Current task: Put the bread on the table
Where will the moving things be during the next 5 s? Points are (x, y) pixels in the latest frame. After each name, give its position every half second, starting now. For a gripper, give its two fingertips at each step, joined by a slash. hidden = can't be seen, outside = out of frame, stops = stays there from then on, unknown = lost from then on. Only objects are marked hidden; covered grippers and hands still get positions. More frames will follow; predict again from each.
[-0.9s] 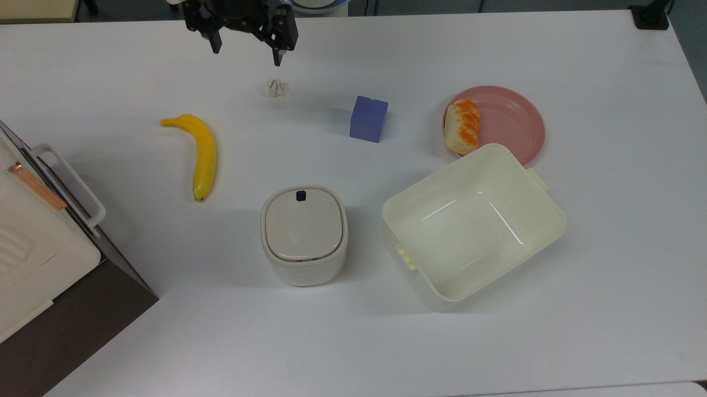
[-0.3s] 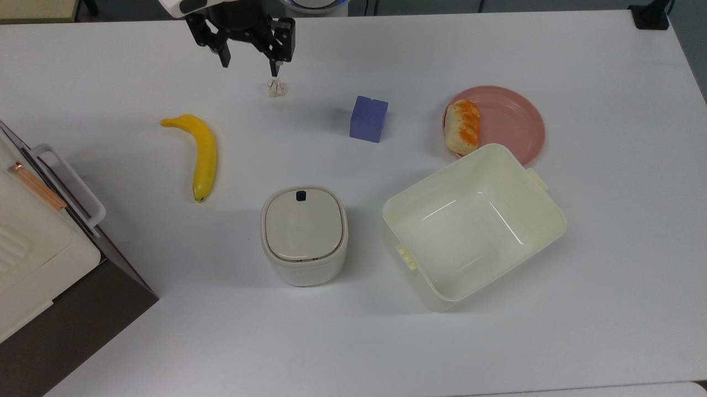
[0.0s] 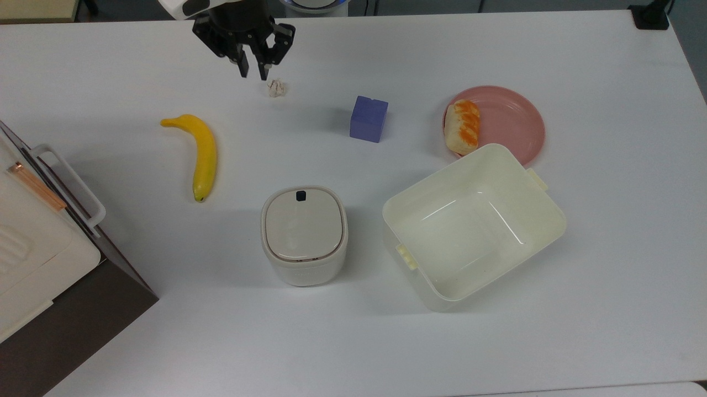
black robot gripper: (244, 76)/(264, 79) (259, 142)/(271, 143) (307, 201)/(318, 201) (307, 197)/(318, 197) (348, 137)/(368, 134) (364, 117)/(421, 109) (352, 122)/(397, 117) (351, 143)/(359, 143) (355, 124)/(381, 121) (415, 102)/(464, 93) (450, 119)/(501, 113)

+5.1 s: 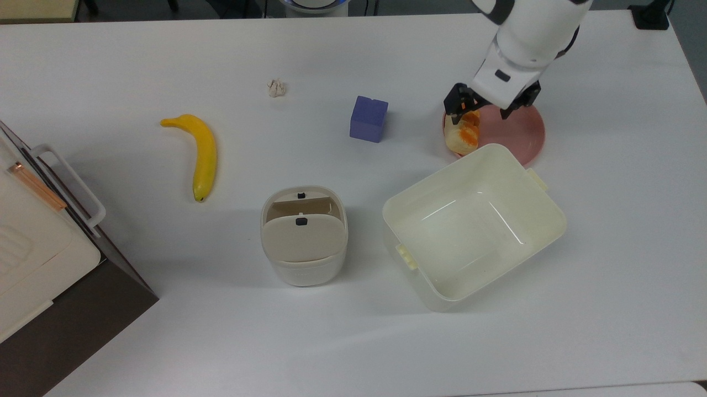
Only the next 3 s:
bread roll: (462, 128) (463, 128) (467, 127) (428, 119) (339, 138) (331, 170) (331, 170)
black robot gripper: (454, 124)/(504, 118) (450, 133)/(489, 128) (458, 136)/(481, 126) (419, 127)/(442, 119) (325, 147)/(352, 144) (306, 145)/(359, 144) (241, 110)/(303, 118)

